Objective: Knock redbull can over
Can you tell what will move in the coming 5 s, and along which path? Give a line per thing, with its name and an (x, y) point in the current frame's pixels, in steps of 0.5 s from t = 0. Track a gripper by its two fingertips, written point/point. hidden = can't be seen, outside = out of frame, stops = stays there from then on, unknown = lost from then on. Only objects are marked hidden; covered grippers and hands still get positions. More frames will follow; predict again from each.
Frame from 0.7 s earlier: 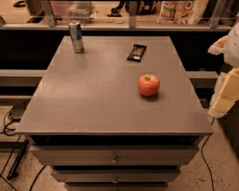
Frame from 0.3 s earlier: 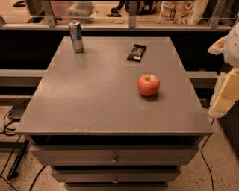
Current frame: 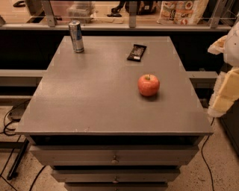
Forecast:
robot gripper: (215, 113)/(212, 104) (189, 95)/(187, 86) (165, 82)/(164, 75) (145, 76)/(145, 69) (133, 74)/(133, 66) (119, 70)/(120, 63) (101, 63)/(104, 57) (89, 58)/(93, 51) (84, 54)/(88, 48) (79, 52)/(83, 45) (74, 50)/(79, 44)

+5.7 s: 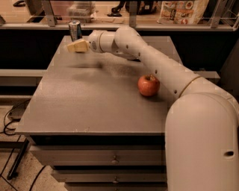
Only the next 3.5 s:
silver and blue Red Bull can: (77, 37) (77, 37) (74, 37) (73, 37) (75, 34) (88, 38) (100, 42) (109, 49)
robot gripper: (66, 48)/(72, 42) (61, 47)/(68, 39) (62, 40)/(67, 36) (66, 37)/(69, 34) (68, 34)/(71, 31) (81, 39)/(84, 35) (94, 45)/(97, 38) (102, 53)/(105, 47)

